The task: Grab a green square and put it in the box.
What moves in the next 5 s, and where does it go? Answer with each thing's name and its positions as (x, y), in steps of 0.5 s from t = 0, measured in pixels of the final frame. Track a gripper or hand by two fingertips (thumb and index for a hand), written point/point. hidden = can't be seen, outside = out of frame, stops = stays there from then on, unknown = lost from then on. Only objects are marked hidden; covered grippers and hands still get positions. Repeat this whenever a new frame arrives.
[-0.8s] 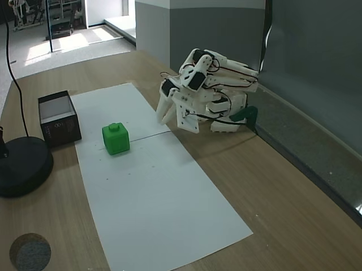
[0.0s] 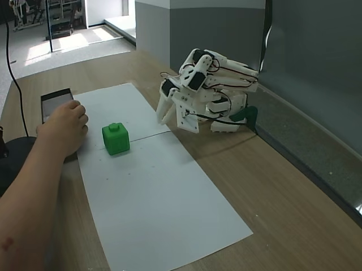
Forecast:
green cube block: (116, 138) (125, 133) (131, 130) (130, 136) (130, 136) (130, 136) (130, 136) (130, 136) (114, 120) (89, 92) (63, 65)
human hand: (39, 129)/(75, 102) (84, 132)/(113, 107) (112, 142)/(136, 119) (78, 176)/(105, 148) outside outside outside outside outside outside outside
gripper: (160, 125)/(159, 125) (160, 125)/(159, 125) (160, 125)/(159, 125) (160, 125)/(159, 125) (160, 125)/(159, 125) (160, 125)/(159, 125) (135, 102)/(127, 92) (148, 111)/(123, 106) (146, 133)/(122, 140) (124, 129)/(113, 131) (66, 68)/(58, 61)

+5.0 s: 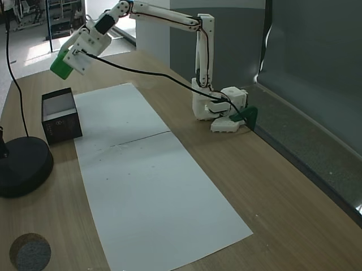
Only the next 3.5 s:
green cube block: (63, 65) (64, 79) (64, 93) (64, 107) stops
gripper: (66, 68)/(58, 61) (60, 101)/(51, 96) (64, 90)/(52, 80) outside (179, 21)/(179, 21) (143, 53)/(143, 53) (139, 111)/(138, 110) (158, 123)/(158, 123)

